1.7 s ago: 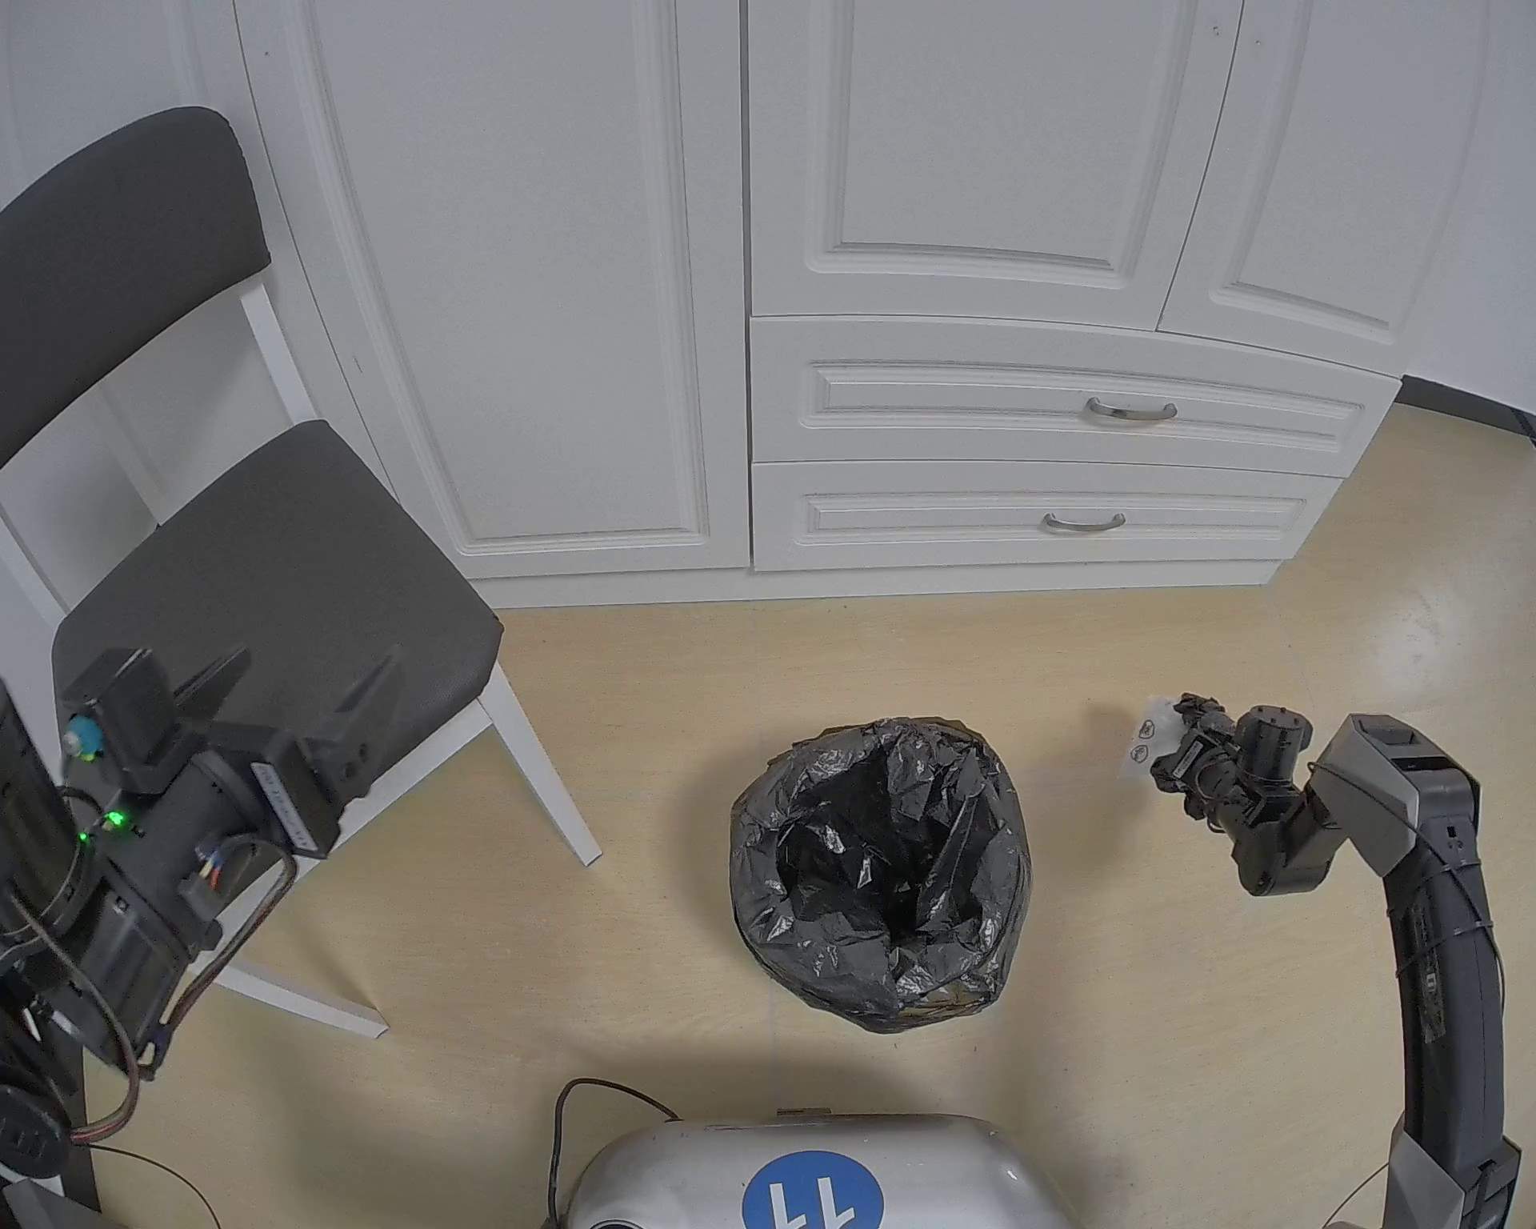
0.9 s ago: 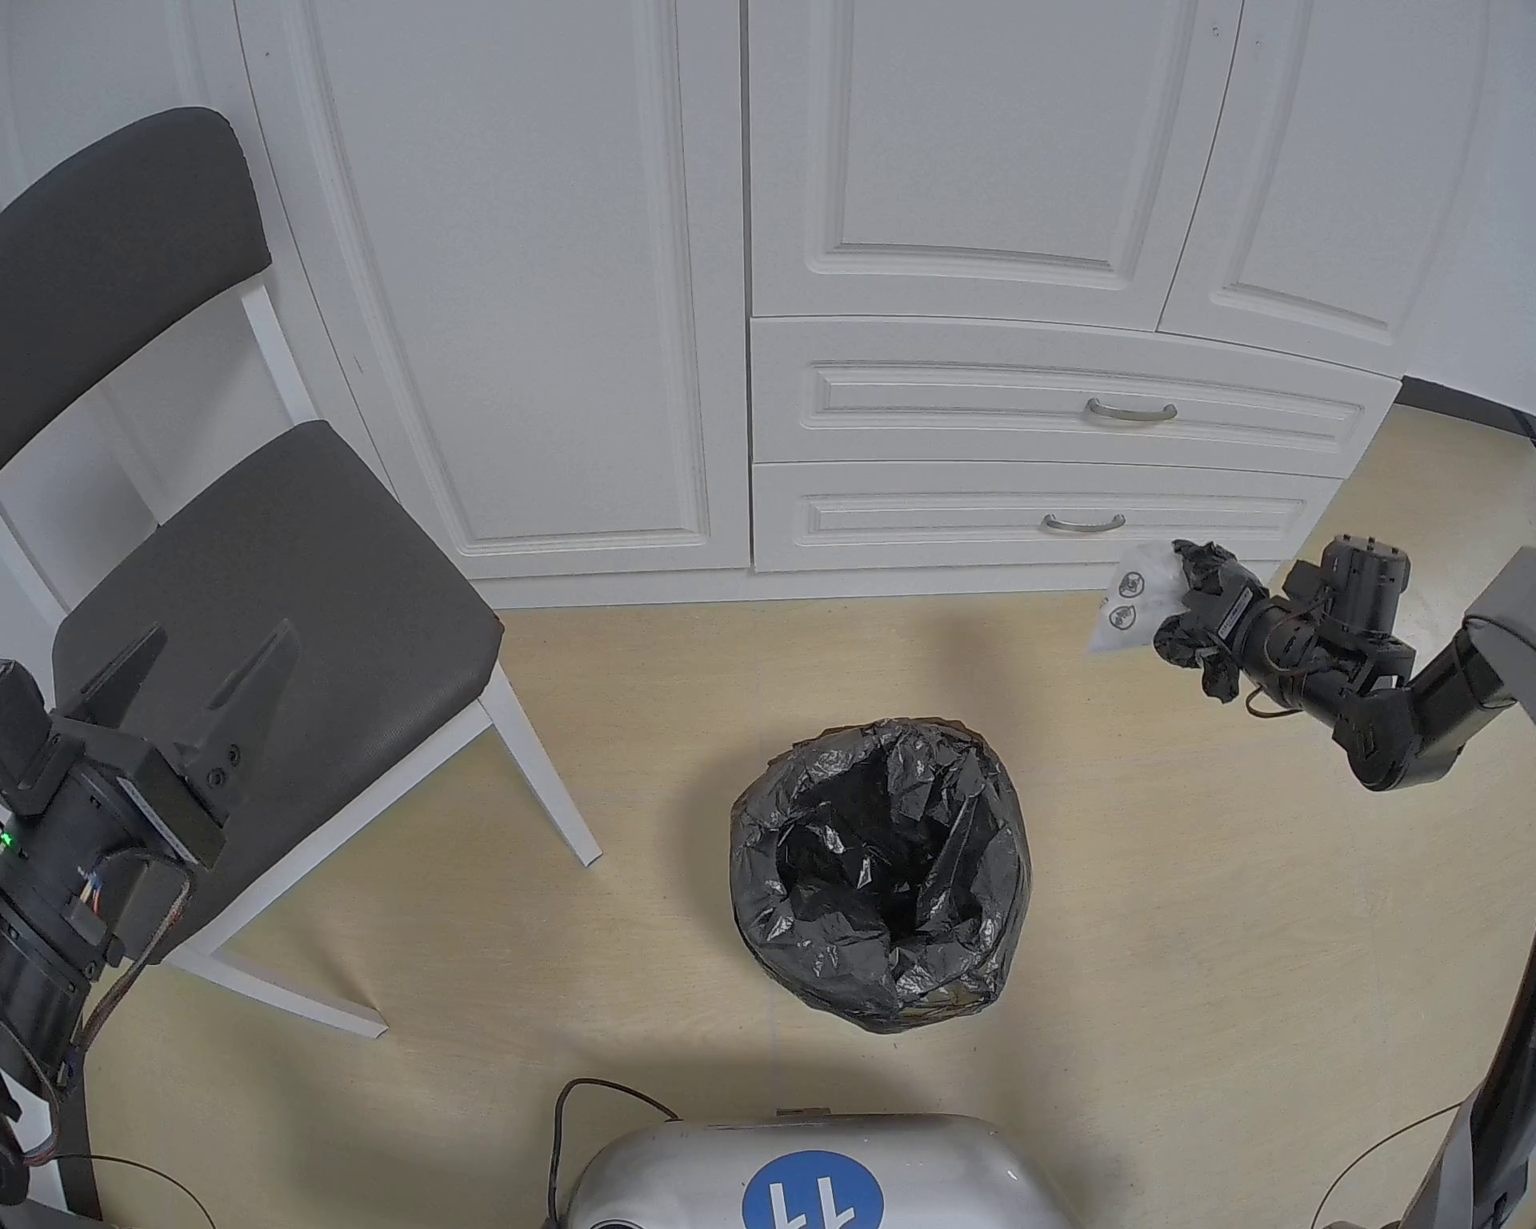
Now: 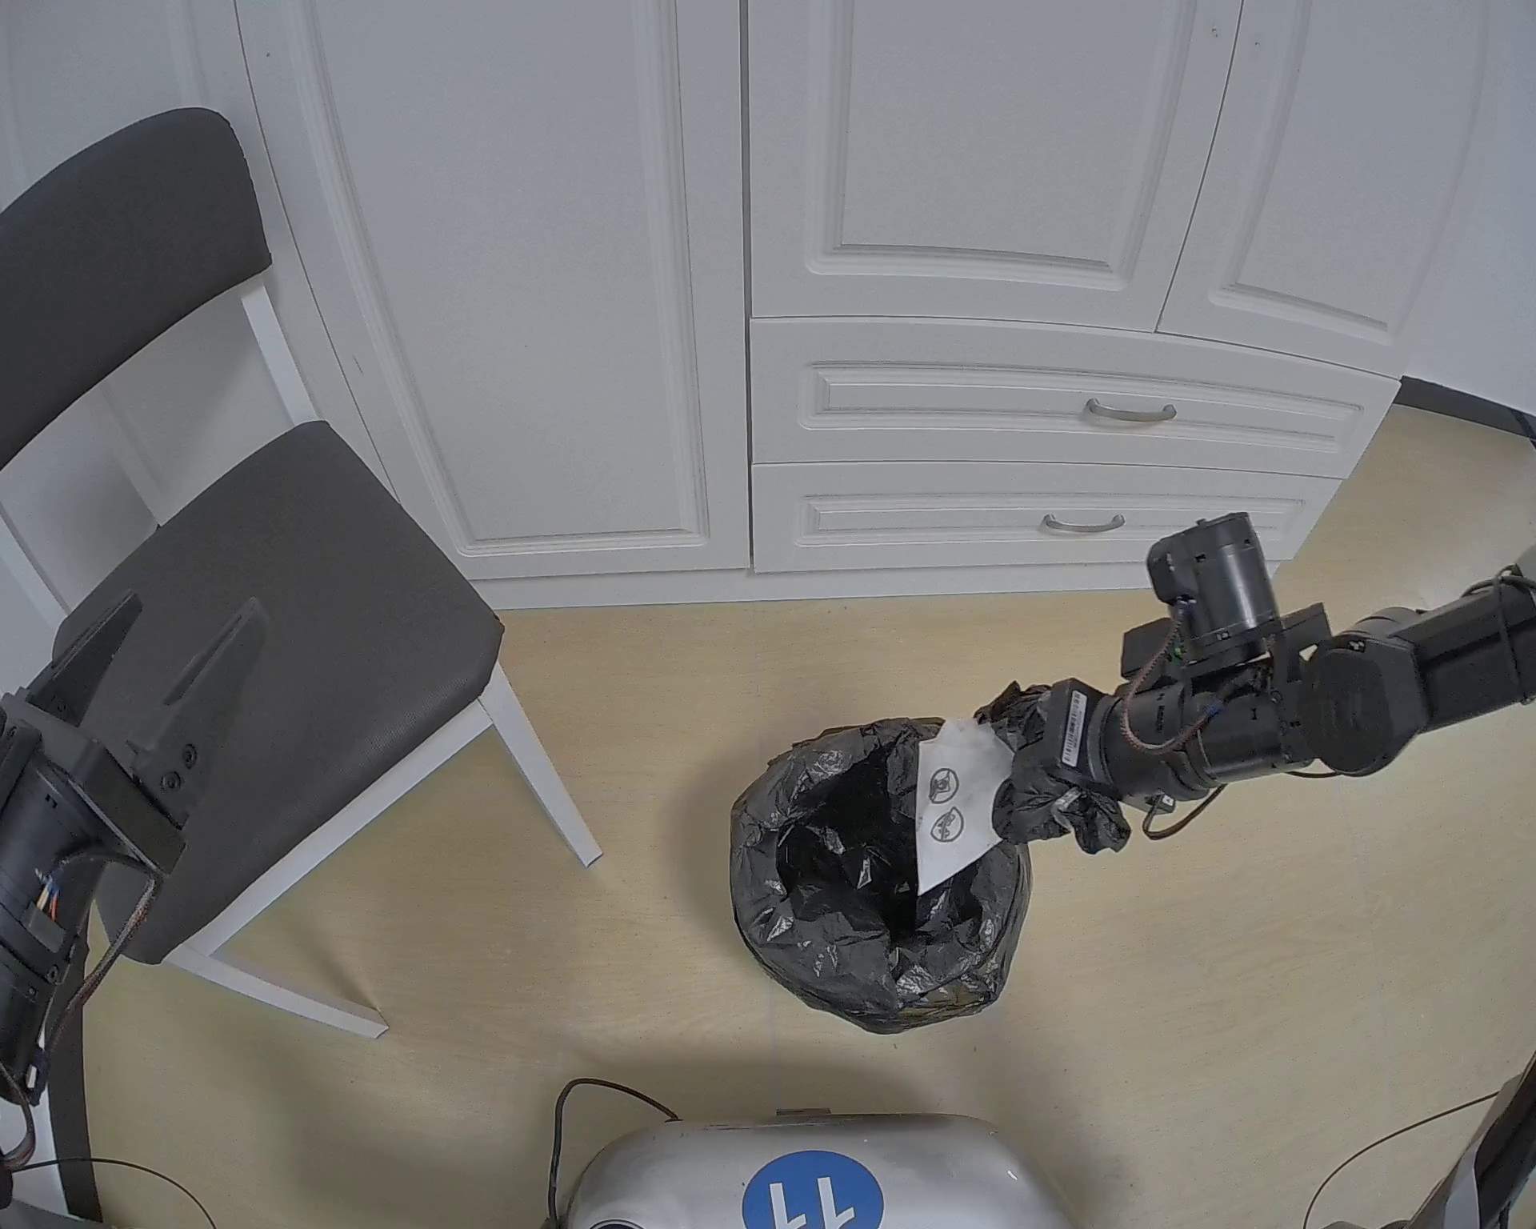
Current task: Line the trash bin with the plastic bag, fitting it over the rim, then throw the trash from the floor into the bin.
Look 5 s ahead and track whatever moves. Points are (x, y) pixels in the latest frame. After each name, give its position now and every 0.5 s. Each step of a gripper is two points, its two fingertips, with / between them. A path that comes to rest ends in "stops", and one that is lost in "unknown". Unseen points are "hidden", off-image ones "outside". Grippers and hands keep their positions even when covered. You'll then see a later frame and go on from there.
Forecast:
trash bin with black liner: (878, 871) (878, 871) (878, 871) (878, 872) (878, 875) (877, 873) (877, 871) (876, 871) (874, 891) (871, 939) (874, 939)
crumpled black plastic with white label: (1003, 783) (931, 853) (907, 880) (913, 864) (900, 885) (936, 879) (949, 870) (935, 873) (852, 934) (883, 922) (929, 927)
robot's left gripper: (134, 605)/(252, 618) (142, 625)/(259, 646) (154, 638)/(272, 669) (154, 640)/(271, 671) (152, 639)/(269, 670) (152, 643)/(269, 675) (153, 648)/(271, 683) (141, 642)/(256, 677) (136, 636)/(250, 669) (132, 628)/(244, 660) (140, 634)/(253, 670)
robot's right gripper: (1006, 772)/(1017, 776) (904, 868)/(915, 872) (922, 856)/(932, 861) (925, 823)/(935, 827) (921, 879)/(933, 877) (955, 861)/(967, 858) (967, 862)/(978, 860) (951, 858)/(962, 856) (862, 939)/(873, 936) (896, 915)/(908, 913) (942, 920)/(953, 917)

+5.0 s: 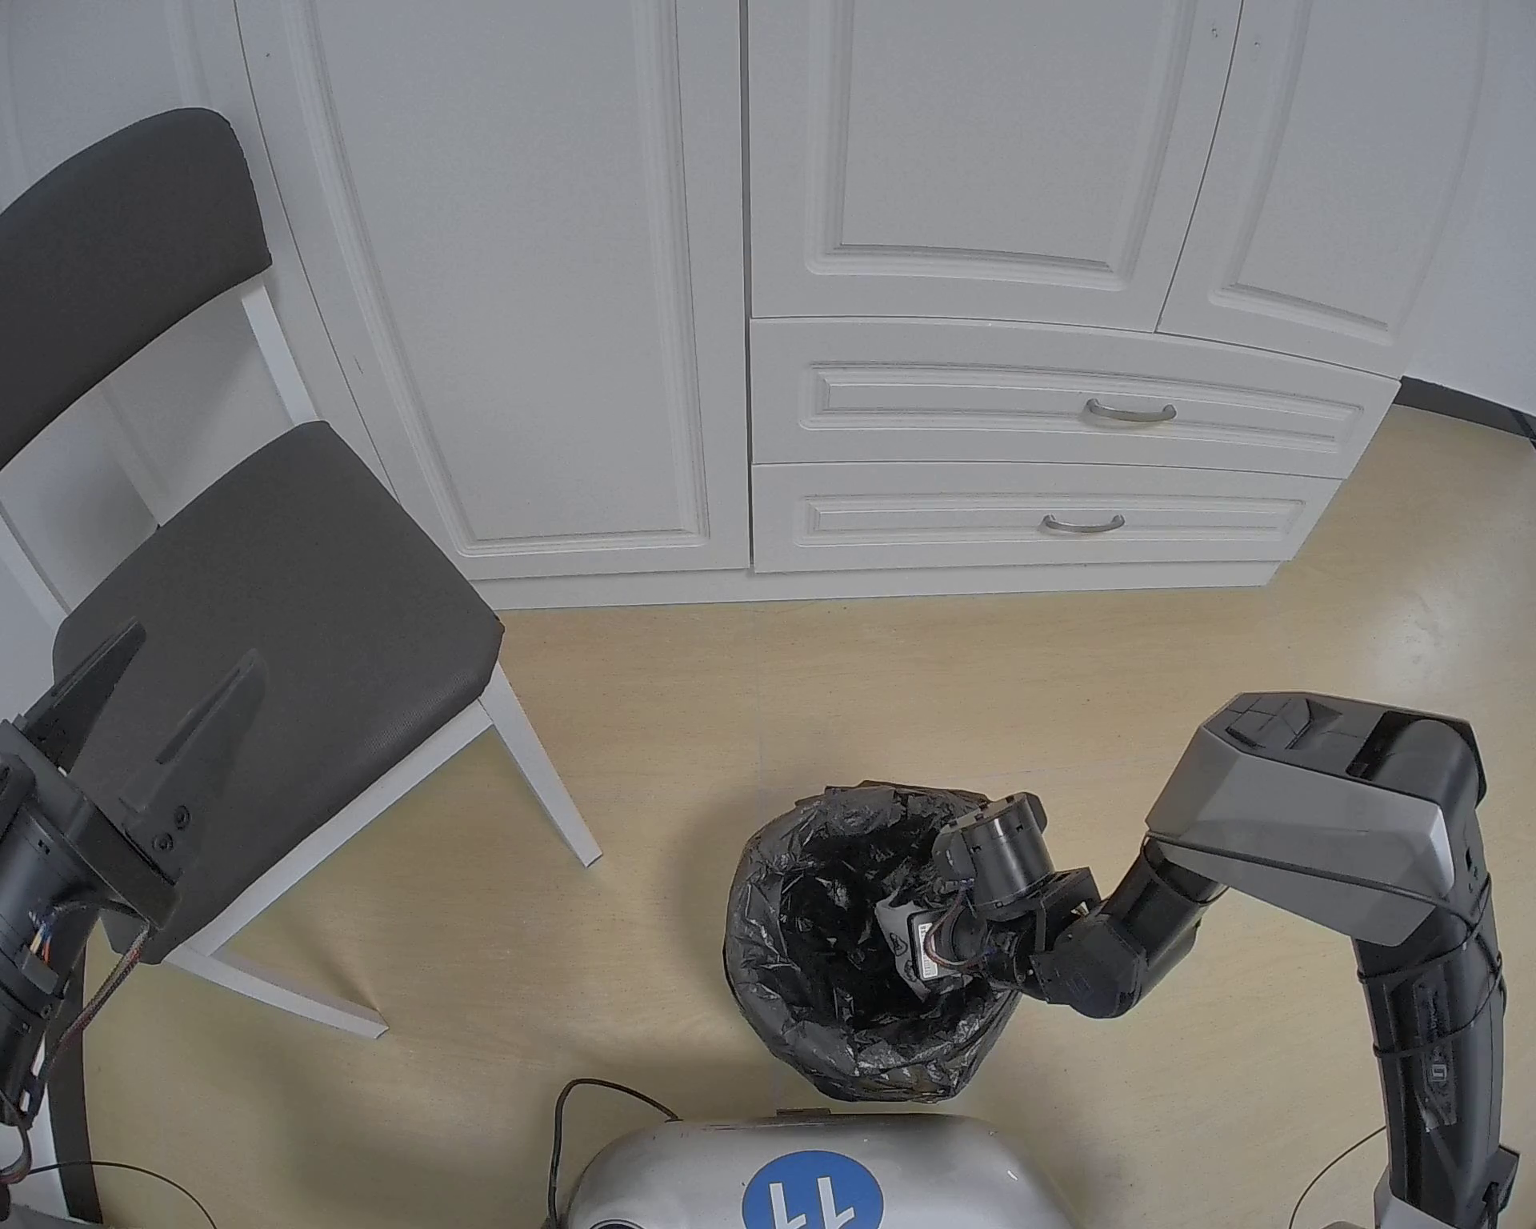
trash bin with black liner: (874, 939) (894, 900) (915, 861) (931, 831) stops
crumpled black plastic with white label: (929, 927) (930, 901) (930, 875) (928, 851) stops
robot's left gripper: (140, 634)/(253, 670) (147, 636)/(261, 676) (145, 636)/(259, 675) (146, 639)/(260, 679) (147, 640)/(261, 681) (153, 650)/(268, 694) (144, 708)/(264, 747) (40, 735)/(148, 751) outside outside outside
robot's right gripper: (942, 920)/(953, 917) (925, 810)/(936, 811) (929, 838)/(940, 838) (937, 849)/(948, 849) (888, 830)/(988, 838) (898, 778)/(1003, 792) (1004, 754)/(1114, 758) (1315, 614)/(1410, 627) (1480, 577)/outside outside outside

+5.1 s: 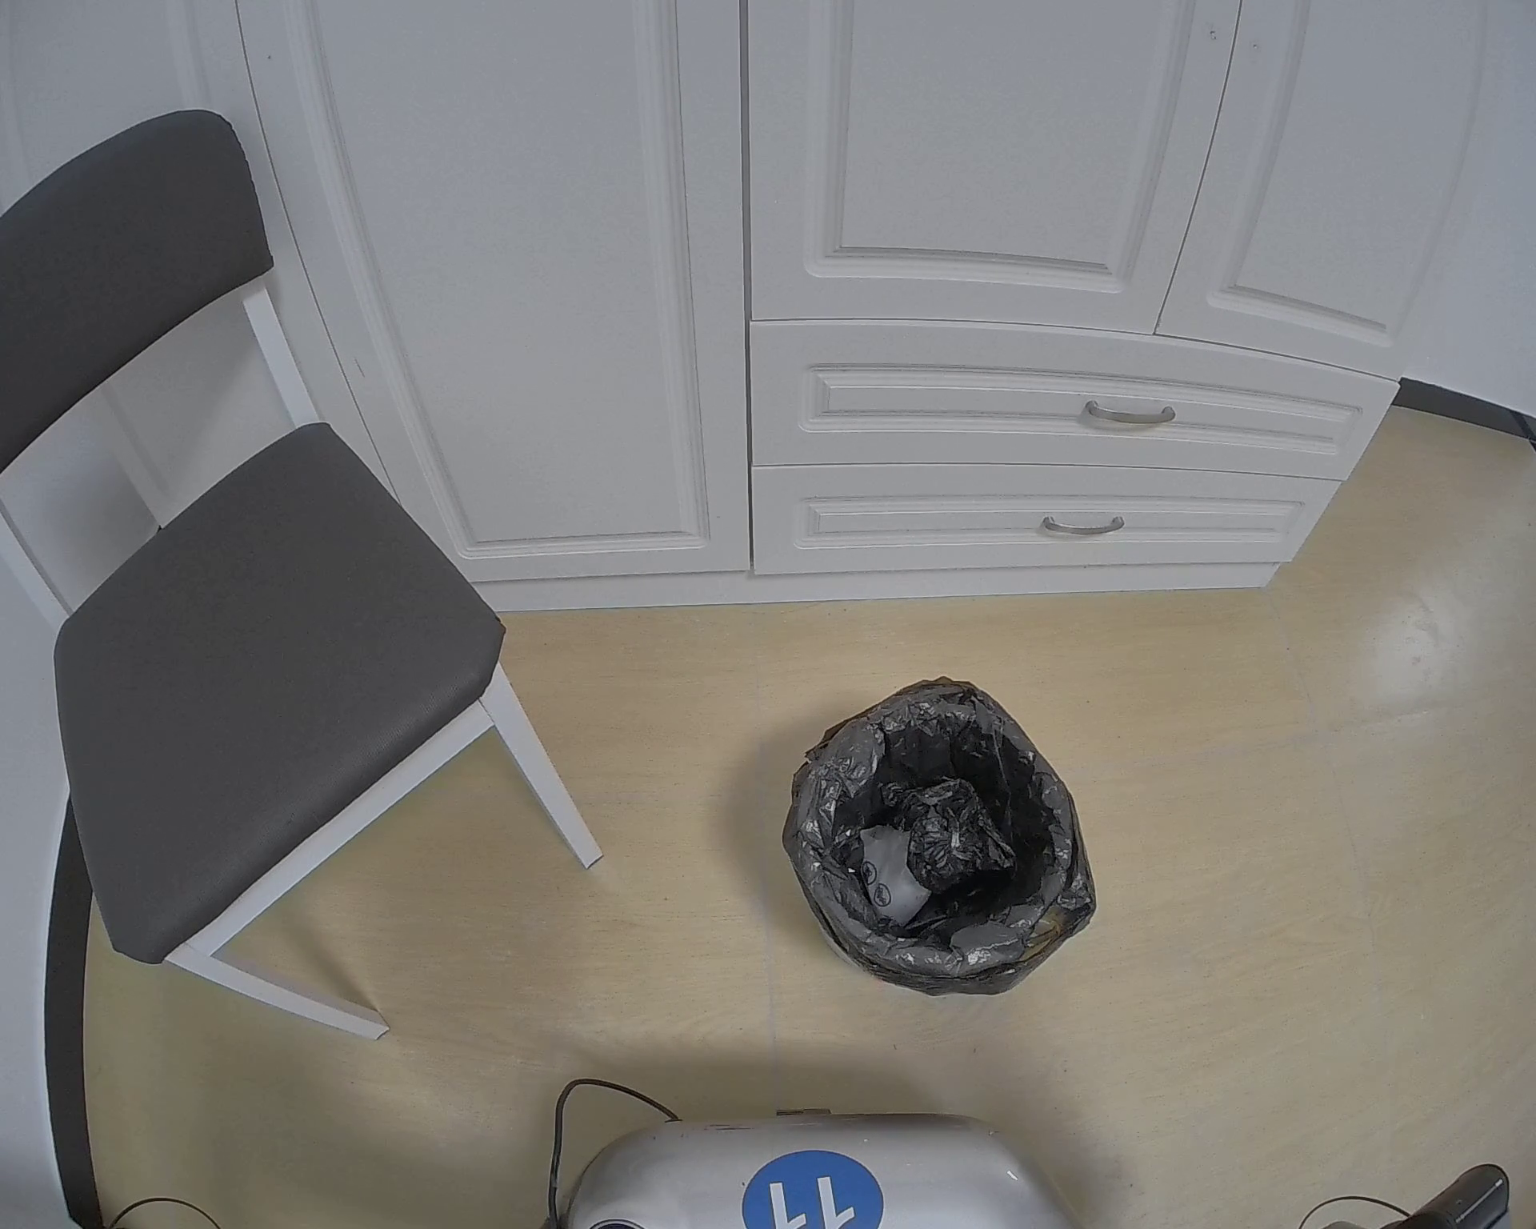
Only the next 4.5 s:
robot's left gripper: outside outside outside (6, 992)/(113, 1035) (79, 1042)/(195, 1105) stops
robot's right gripper: outside outside outside outside outside outside (1462, 1012)/outside (1422, 1054)/(1508, 993) stops

